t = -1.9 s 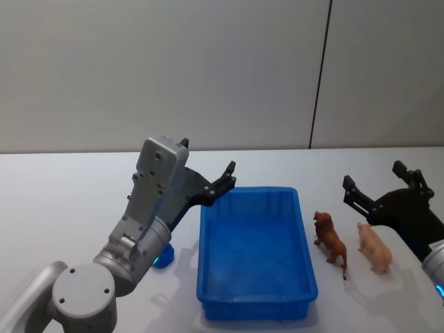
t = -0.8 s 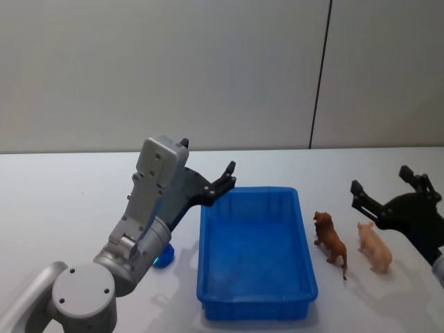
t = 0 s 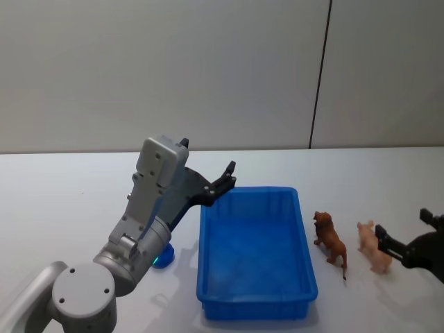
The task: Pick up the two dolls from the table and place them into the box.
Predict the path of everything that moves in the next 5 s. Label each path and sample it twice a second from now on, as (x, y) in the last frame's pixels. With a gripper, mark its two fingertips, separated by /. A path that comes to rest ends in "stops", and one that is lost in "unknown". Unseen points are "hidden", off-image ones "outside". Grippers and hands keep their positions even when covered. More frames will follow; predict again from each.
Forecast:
pink toy pig: (375, 248) (375, 248) (375, 248) (375, 248) (375, 241) (373, 222) (353, 193) (309, 204) (268, 244) (249, 269) (249, 269)
robot's right gripper: (378, 230)/(420, 214) (375, 252)/(415, 236) (368, 265)/(406, 251) (364, 268)/(396, 257) (369, 260)/(385, 255) (370, 240)/(385, 235) (354, 209)/(369, 202) (312, 211)/(325, 202) (282, 230)/(306, 210) (291, 236)/(325, 213) (324, 243)/(359, 223)

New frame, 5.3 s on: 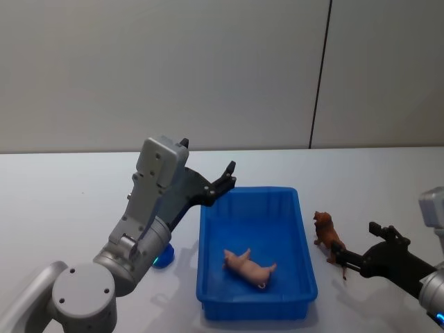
brown toy lion: (330, 239) (330, 239) (332, 225) (333, 212) (335, 198) (313, 181) (280, 209) (262, 244) stops
robot's left gripper: (186, 140)/(231, 163) (186, 140)/(231, 163) (186, 140)/(231, 163) (186, 140)/(231, 163) (186, 140)/(231, 163) (186, 140)/(231, 163) (186, 140)/(231, 163) (186, 140)/(231, 163) (186, 140)/(231, 163) (179, 144)/(224, 166) (154, 173)/(199, 192)
robot's right gripper: (333, 247)/(369, 229) (331, 253)/(365, 236) (329, 257)/(353, 246) (338, 250)/(347, 245) (341, 217)/(351, 213) (323, 196)/(332, 190) (289, 216)/(303, 206) (286, 230)/(315, 210) (321, 230)/(355, 209) (336, 230)/(371, 210) (341, 230)/(376, 210)

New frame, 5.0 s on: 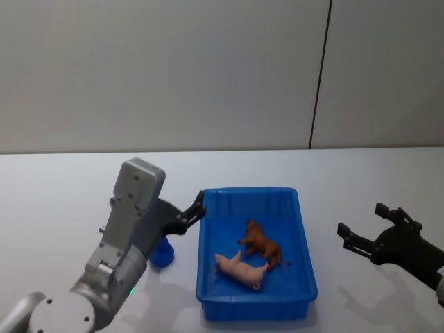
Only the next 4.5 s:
blue round-topped toy: (161, 252) (161, 252) (161, 252) (161, 252) (161, 252) (161, 252) (160, 250) (159, 242) (168, 212) (200, 184)
robot's left gripper: (154, 173)/(199, 192) (142, 202)/(185, 219) (141, 219)/(182, 237) (142, 231)/(181, 248) (143, 234)/(179, 251) (143, 235)/(178, 253) (151, 237)/(174, 249) (153, 235)/(171, 244) (158, 205)/(173, 213) (199, 170)/(212, 177)

